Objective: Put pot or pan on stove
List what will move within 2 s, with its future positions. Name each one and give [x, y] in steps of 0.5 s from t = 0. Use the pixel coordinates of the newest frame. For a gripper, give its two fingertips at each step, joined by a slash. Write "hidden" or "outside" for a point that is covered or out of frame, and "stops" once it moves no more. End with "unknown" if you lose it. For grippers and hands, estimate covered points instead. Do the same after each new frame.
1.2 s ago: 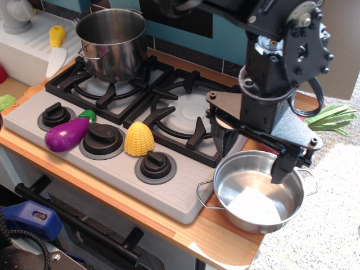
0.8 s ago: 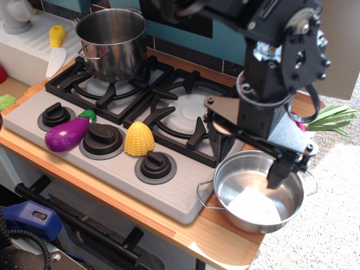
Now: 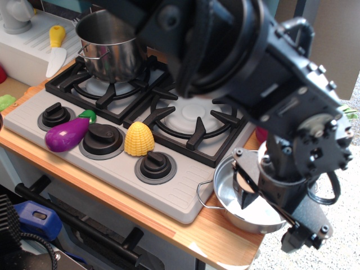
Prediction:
shallow steel pot: [258, 191] [257, 192] [256, 192] [246, 179] [229, 157]
black robot gripper: [242, 209]/[286, 251] [249, 217]/[281, 249] [256, 226]/[276, 246] [254, 210]/[267, 226] [247, 179]/[256, 194]

